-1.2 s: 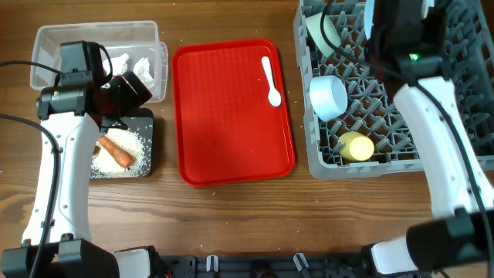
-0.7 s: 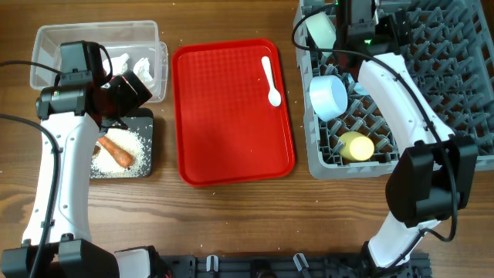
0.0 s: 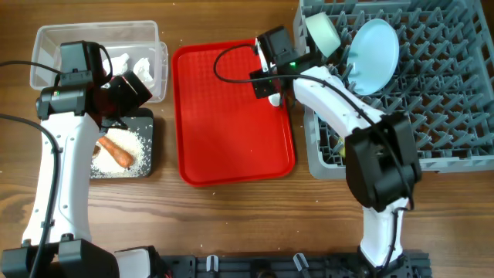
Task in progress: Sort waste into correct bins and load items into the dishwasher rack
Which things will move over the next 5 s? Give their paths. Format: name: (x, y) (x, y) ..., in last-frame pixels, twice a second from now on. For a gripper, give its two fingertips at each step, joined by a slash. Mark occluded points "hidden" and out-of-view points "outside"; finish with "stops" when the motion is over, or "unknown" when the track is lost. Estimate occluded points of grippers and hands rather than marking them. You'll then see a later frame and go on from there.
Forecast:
white plastic spoon: (272, 82) (270, 87) (289, 103) (379, 124) (394, 137) (404, 146) (400, 151) hidden hidden (403, 148) (403, 148)
robot's left gripper: (112, 117)/(144, 92) (112, 117)/(144, 92) (112, 117)/(144, 92) (112, 117)/(144, 92) (112, 117)/(144, 92) (112, 117)/(144, 92) (112, 117)/(144, 92) (112, 117)/(144, 92) (112, 117)/(144, 92) (112, 117)/(144, 92) (125, 108)/(166, 101)
robot's right gripper: (257, 83)/(278, 75) (262, 88)/(270, 85) (271, 92)/(274, 92) (381, 130)/(384, 131) (389, 127)/(392, 129) (401, 135)/(404, 147) (386, 110)/(424, 124) (381, 125)/(432, 118) (335, 148)/(375, 137) stops

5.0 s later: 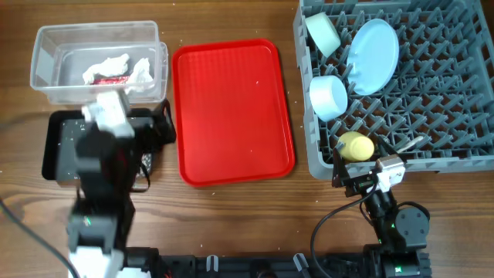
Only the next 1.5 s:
robot's left gripper: (125, 108)/(166, 101) (133, 145)/(171, 144) stops

